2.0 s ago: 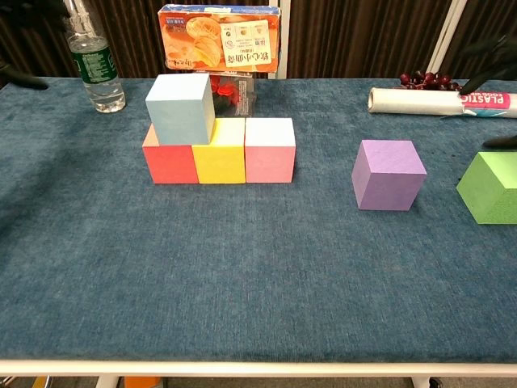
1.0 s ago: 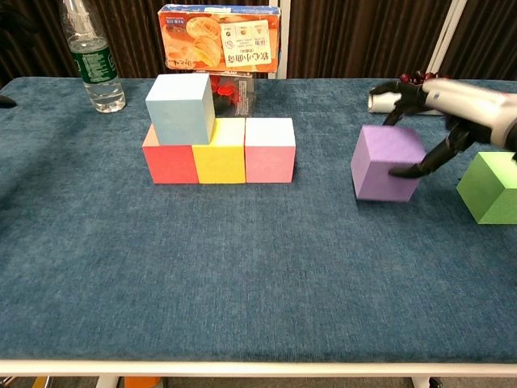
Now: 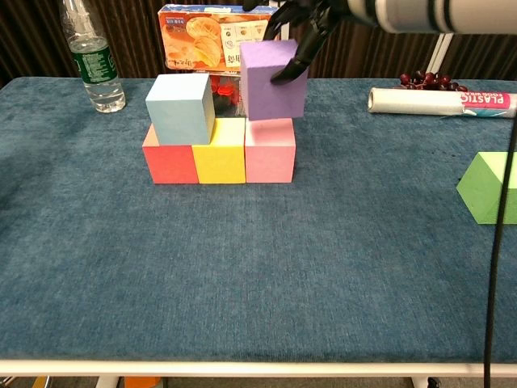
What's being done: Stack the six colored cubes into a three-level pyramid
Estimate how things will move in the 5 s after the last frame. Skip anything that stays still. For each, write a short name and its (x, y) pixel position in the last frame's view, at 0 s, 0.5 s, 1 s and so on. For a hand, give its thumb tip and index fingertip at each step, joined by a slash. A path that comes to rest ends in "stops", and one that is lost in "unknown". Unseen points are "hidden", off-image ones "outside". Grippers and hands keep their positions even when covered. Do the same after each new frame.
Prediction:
purple cube: (273, 79) (254, 91) (244, 103) (238, 103) (237, 103) stops
right robot hand: (272, 80)/(265, 43) (250, 93)/(246, 57) (239, 103)/(240, 68) (233, 103)/(236, 69) (232, 105)/(235, 70) (230, 108)/(234, 71) (230, 109)/(234, 73) (230, 110)/(236, 74) (231, 110)/(238, 73) (230, 111)/(238, 75) (232, 112)/(234, 67)

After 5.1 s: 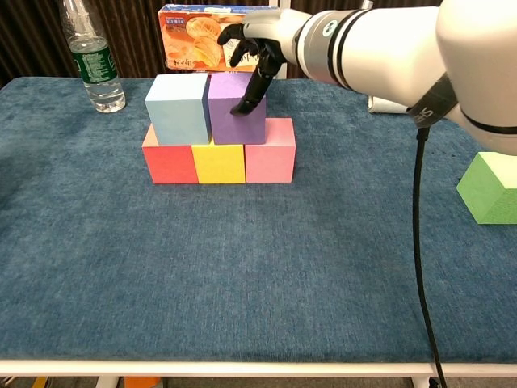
left robot hand: outside (6, 122)/(42, 45) (63, 158)/(108, 87) (88, 172)/(131, 103) (100, 173)/(144, 102) (104, 175)/(148, 105) (103, 176)/(145, 106) (76, 162)/(116, 90) (3, 124)/(31, 44) outside outside
right robot hand: (232, 112)/(233, 65) (270, 61)/(266, 11) (320, 47)/(316, 9) (317, 86)/(306, 56) (300, 116)/(288, 97) (275, 129)/(266, 108) (279, 129)/(268, 107) (329, 121)/(313, 91) (466, 140)/(441, 83) (515, 196)/(490, 137) (515, 195)/(501, 140)

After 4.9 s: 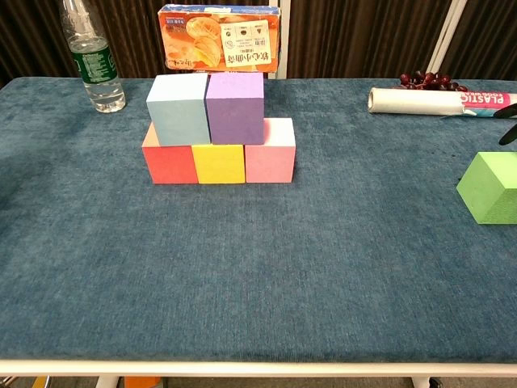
green cube: (500, 188) (494, 165) (371, 57) (266, 27) (217, 40) (206, 42) (202, 48) (202, 52) (202, 55) stops
right robot hand: (515, 199)/(501, 143) (515, 179)/(502, 128) (393, 61)/(376, 15) (272, 11)/(267, 0) (215, 36)/(217, 0) (203, 40)/(208, 0) (199, 46)/(206, 6) (200, 50)/(205, 11) (199, 53)/(205, 15) stops

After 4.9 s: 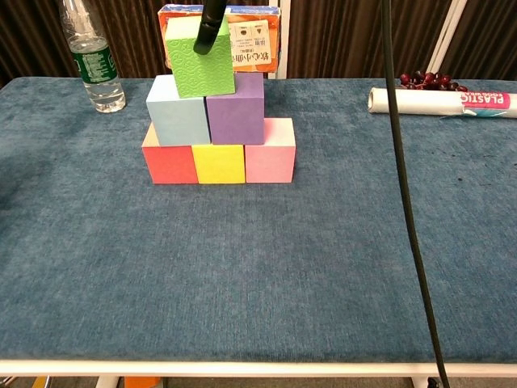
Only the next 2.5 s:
right robot hand: (200, 51)/(204, 17) (198, 48)/(202, 15) (195, 49)/(200, 15) (197, 53)/(203, 16) (217, 18)/(226, 0) (393, 6)/(388, 0)

